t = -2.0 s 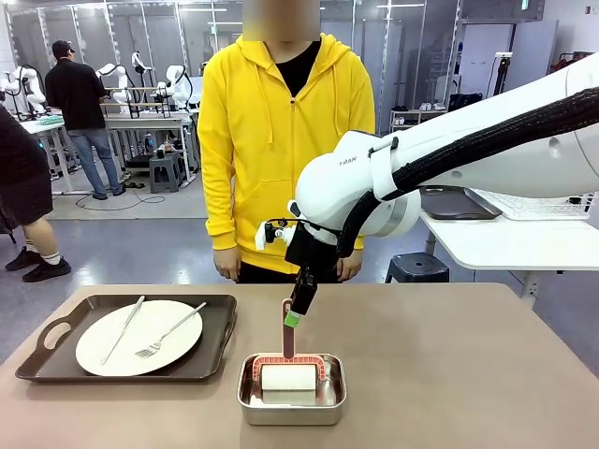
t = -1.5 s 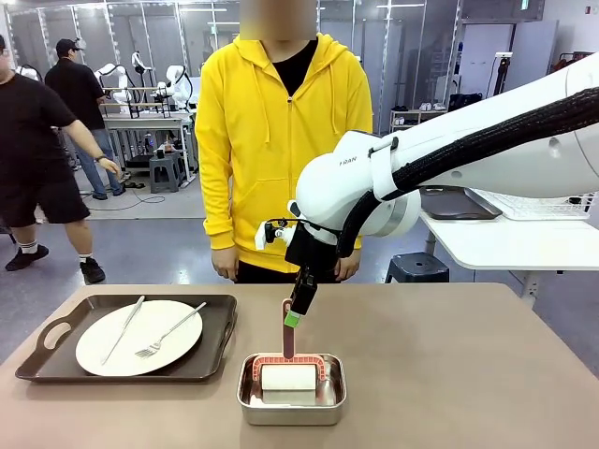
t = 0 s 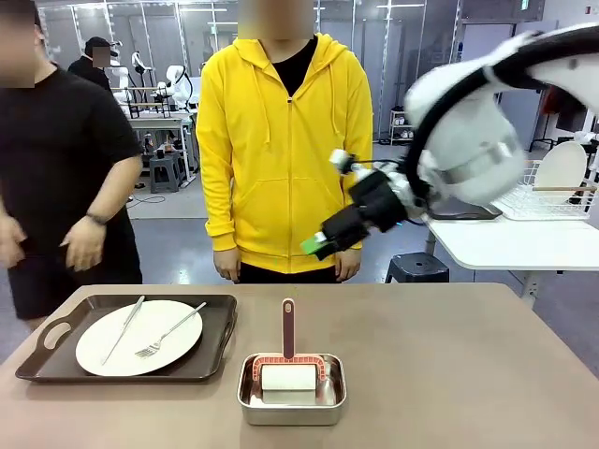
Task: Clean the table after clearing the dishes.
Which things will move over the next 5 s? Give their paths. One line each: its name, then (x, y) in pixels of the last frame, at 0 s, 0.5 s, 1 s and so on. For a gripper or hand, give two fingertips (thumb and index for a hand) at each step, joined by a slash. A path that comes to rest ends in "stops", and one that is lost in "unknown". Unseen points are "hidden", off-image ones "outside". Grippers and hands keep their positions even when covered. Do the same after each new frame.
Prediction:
dark brown tray with handles: (134, 339) (134, 339) (134, 339) (134, 339) (134, 339) (134, 339) (134, 338) (138, 335) (214, 280) (345, 228) (408, 205)
white round plate: (139, 338) (139, 338) (139, 338) (139, 338) (139, 338) (139, 338) (140, 337) (143, 335) (218, 278) (346, 225) (407, 203)
silver table knife: (124, 329) (124, 329) (124, 329) (124, 329) (124, 329) (124, 329) (124, 329) (128, 326) (199, 274) (328, 227) (398, 206)
silver fork: (169, 332) (169, 332) (169, 332) (169, 332) (169, 332) (169, 332) (170, 332) (172, 329) (239, 276) (360, 222) (410, 198)
hand on the left: (240, 271)/(237, 282) (241, 271)/(238, 282) (237, 272)/(234, 282) (233, 273)/(230, 282) (219, 273)/(214, 282) (163, 272)/(154, 280) (98, 288)/(85, 294) (95, 304)/(74, 307) (161, 258)/(145, 263) (277, 231)/(271, 235) (381, 218)/(370, 223)
hand on the right: (336, 271)/(339, 281) (337, 270)/(340, 281) (334, 271)/(337, 281) (330, 272)/(334, 281) (320, 272)/(324, 281) (284, 269)/(285, 279) (246, 286)/(254, 298) (233, 304)/(241, 312) (284, 257)/(293, 263) (364, 207)/(376, 210) (382, 189)/(393, 188)
robot's left gripper: outside outside outside outside outside outside outside outside outside outside (16, 237)/(15, 270)
robot's right gripper: (324, 258)/(314, 248) (437, 279)/(449, 244) (533, 266)/(546, 229) outside stops

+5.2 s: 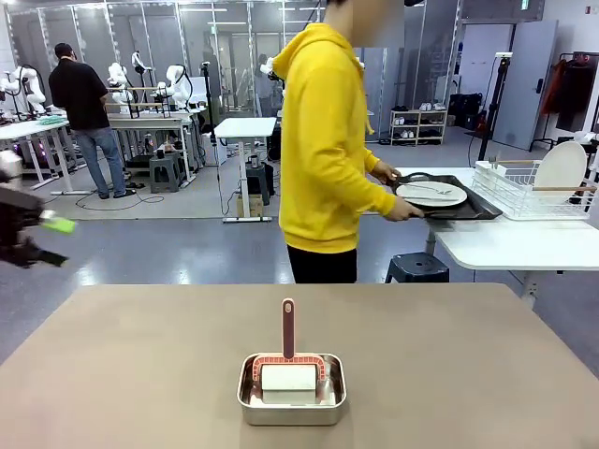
dark brown tray with handles: (432, 195) (439, 197) (446, 199) (452, 200) stops
white round plate: (431, 194) (439, 195) (446, 197) (452, 198) stops
silver table knife: (426, 197) (434, 199) (443, 200) (449, 201) (450, 201) (451, 198) (458, 180) (464, 163) (453, 147) (456, 140) (459, 134)
silver fork: (430, 189) (437, 191) (444, 193) (450, 195) stops
dark grey dish cloth: (425, 181) (425, 181) (425, 181) (425, 181) (425, 181) (426, 179) (431, 164) (435, 150) (450, 146) (454, 140) (457, 133)
hand on the left: (422, 213)/(409, 219) (431, 214)/(419, 220) (441, 215)/(428, 220) (436, 222)/(425, 227) (397, 235)/(391, 241) (439, 194)/(434, 203) (448, 179)/(444, 187) (457, 164)/(454, 171) (453, 145)/(451, 152) (453, 140)/(452, 147) (454, 136)/(453, 142)
hand on the right: (389, 181)/(400, 180) (398, 181)/(407, 179) (407, 180)/(415, 179) (413, 178)/(421, 177) (413, 173)/(423, 173) (424, 176)/(434, 176) (427, 160)/(437, 162) (431, 144)/(439, 148) (441, 137)/(450, 140) (444, 131)/(452, 135) (447, 125)/(455, 130)
robot's left gripper: (76, 232)/(68, 261) (187, 228)/(174, 240) (243, 260)/(235, 251) (253, 263)/(247, 252) (253, 263)/(246, 252) (268, 270)/(267, 256) (281, 294)/(285, 276) (291, 314)/(293, 295) (290, 328)/(293, 308) (290, 335)/(292, 314) (290, 342)/(292, 322)

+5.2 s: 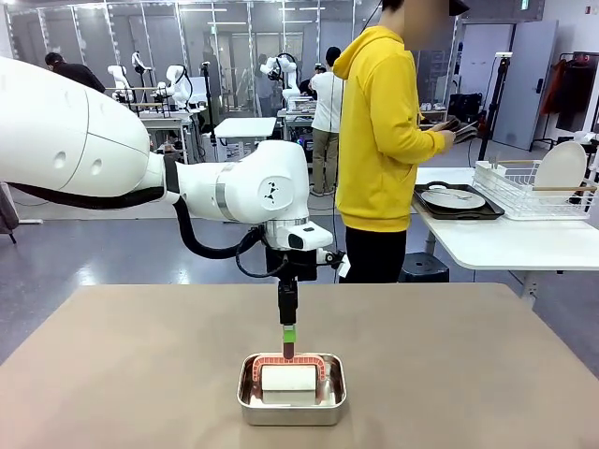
pink lint roller: (288, 360) (288, 361) (288, 360) (284, 325) (277, 283) (250, 279) (233, 301) (233, 301) (226, 318) (224, 331) (217, 332)
silver table knife: (460, 131) (454, 138) (452, 134) (479, 130) (491, 150) (490, 168) stops
silver fork: (451, 195) (451, 195) (451, 195) (451, 195) (451, 195) (451, 195) (451, 195) (449, 165) (454, 152) (458, 146) (456, 141)
dark grey dish cloth: (459, 131) (448, 141) (452, 131) (431, 145) (419, 151) hidden hidden (427, 150) (449, 152) (454, 152) (451, 144)
hand on the left: (454, 134)/(453, 140) (447, 139)/(446, 146) (443, 143)/(441, 150) (475, 136)/(475, 144) (492, 144)/(491, 153) (469, 166)/(464, 174) (447, 187)/(439, 193) (447, 166)/(443, 174) (448, 151)/(446, 158) (452, 145)/(449, 152) (449, 139)/(447, 147)
hand on the right: (448, 123)/(456, 128) (448, 132)/(450, 139) (453, 123)/(453, 130) (433, 139)/(436, 145) (421, 146)/(427, 152) outside outside outside (444, 143)/(452, 148) (449, 142)/(457, 148) (443, 134)/(451, 139)
robot's left gripper: (290, 343)/(292, 325) (291, 342)/(291, 333) (292, 340)/(292, 336) (288, 313)/(287, 309) (277, 259)/(272, 256) (250, 253)/(241, 254) (225, 288)/(216, 289) (229, 280)/(219, 281) (220, 298)/(211, 300) (214, 313)/(205, 316) (206, 315)/(198, 319)

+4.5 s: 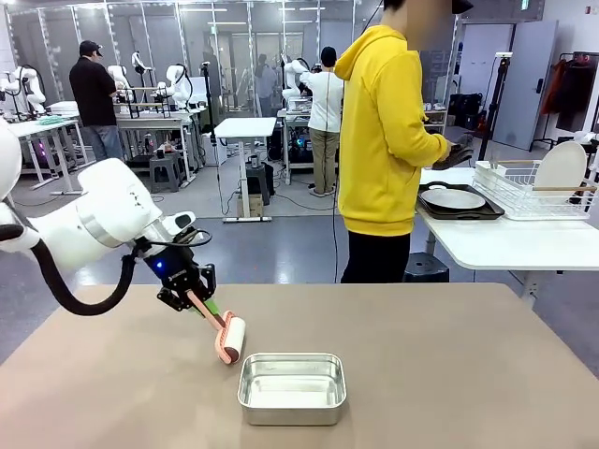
pink lint roller: (224, 331) (217, 332) (201, 332) (170, 332) (137, 331) (101, 332) (66, 333) (31, 334) (23, 321) (11, 293) (8, 298)
silver fork: (458, 146) (456, 141) (451, 144) (446, 148) (467, 133) (474, 144) (480, 155) (487, 166) stops
dark grey dish cloth: (454, 152) (451, 144) (449, 146) (446, 151) (431, 145) (428, 150) (425, 154) (422, 159) (424, 161) (426, 160) (433, 141)
hand on the left: (452, 145)/(449, 152) (449, 139)/(447, 147) (445, 143)/(443, 151) (437, 147)/(434, 154) (462, 139)/(461, 146) (458, 151)/(455, 158) (454, 163)/(450, 171) (449, 175)/(444, 183) (453, 198)/(448, 205) (457, 200)/(452, 207) (458, 189)/(451, 195)
hand on the right: (449, 142)/(457, 148) (443, 134)/(451, 139) (449, 139)/(454, 144) (446, 141)/(450, 146) outside outside outside outside outside outside (424, 138)/(433, 142)
robot's left gripper: (214, 313)/(205, 316) (206, 315)/(198, 319) (189, 315)/(182, 319) (155, 316)/(147, 320) (118, 315)/(110, 320) (74, 315)/(65, 319) (44, 315)/(34, 318) (23, 317)/(11, 319) (18, 306)/(5, 307) (5, 272)/outside (2, 279)/outside

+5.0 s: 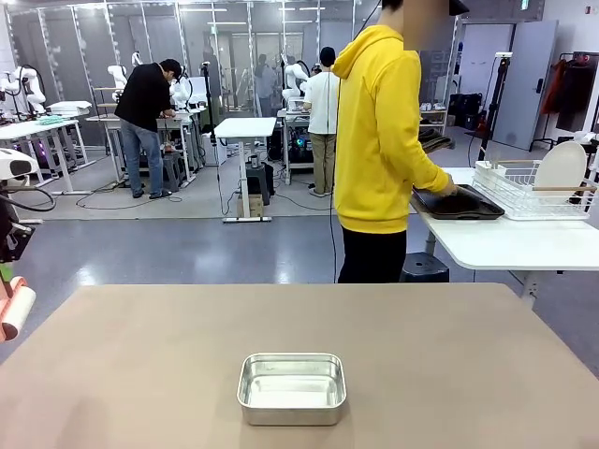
pink lint roller: (8, 298) (8, 298) (15, 289) (73, 259) (181, 238) (245, 279) (257, 287) (269, 324) (271, 355) (275, 355) (282, 356)
white round plate: (453, 187) (453, 163) (452, 166) (455, 169) (461, 170) (461, 169) (449, 169) (454, 174) (444, 173) (451, 171) (521, 143)
dark grey dish cloth: (433, 141) (445, 153) (461, 156) (464, 154) (455, 151) (457, 155) (470, 163) (456, 156) (464, 164) (444, 166) (431, 169)
hand on the left: (458, 189)/(451, 195) (456, 163)/(448, 171) (455, 161)/(448, 171) (458, 161)/(451, 172) (463, 163)/(455, 172) (463, 162)/(456, 171) (455, 162)/(447, 170) (457, 167)/(449, 175) (448, 164)/(441, 174) (461, 162)/(453, 171) (528, 129)/(524, 139)
hand on the right: (424, 138)/(433, 142) (435, 147)/(444, 150) (447, 153)/(458, 153) (449, 152)/(461, 153) (444, 149)/(452, 150) (446, 153)/(455, 154) (460, 158)/(471, 160) (445, 155)/(454, 154) (450, 160)/(462, 161) outside (422, 165)/(432, 168)
robot's left gripper: (2, 279)/outside (3, 278)/outside (3, 278)/outside (67, 225)/(56, 222) (189, 218)/(185, 210) (251, 266)/(254, 257) (253, 271)/(256, 261) (267, 304)/(269, 295) (271, 339)/(273, 330) (281, 340)/(283, 331) (293, 344)/(295, 336)

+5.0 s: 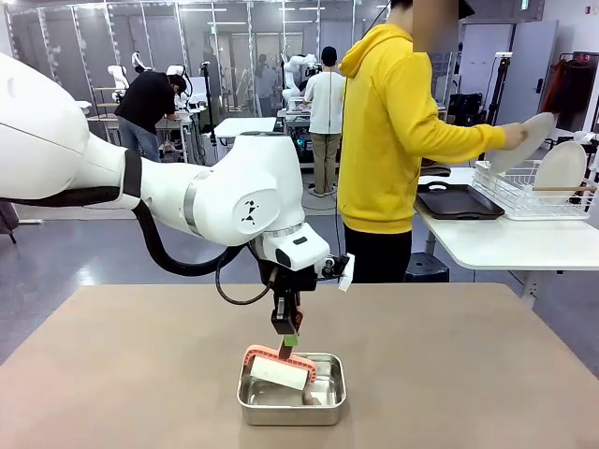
white round plate: (521, 143) (531, 153) (540, 163) (549, 173) stops
dark grey dish cloth: (431, 169) (427, 168) (423, 166) (418, 165) (422, 171) (425, 176) (429, 182) stops
hand on the left: (528, 129)/(524, 139) (538, 135)/(533, 146) (547, 141)/(543, 152) (557, 147)/(552, 158) (505, 173)/(500, 183) (453, 199)/(447, 208) (402, 225)/(395, 233) (398, 222)/(391, 229) (399, 225)/(391, 231) (399, 222)/(392, 229) (367, 227)/(361, 233)
hand on the right: (422, 165)/(432, 168) outside outside outside outside outside (429, 178)/(443, 177) (425, 175)/(439, 177) outside outside (388, 218)/(391, 224)
robot's left gripper: (293, 344)/(295, 336) (298, 341)/(300, 333) (293, 344)/(294, 337) (289, 344)/(290, 337) (288, 343)/(290, 336) (285, 339)/(287, 329) (280, 330)/(285, 312) (280, 320)/(286, 297) (280, 319)/(287, 294) (280, 319)/(287, 295) (274, 276)/(270, 264)

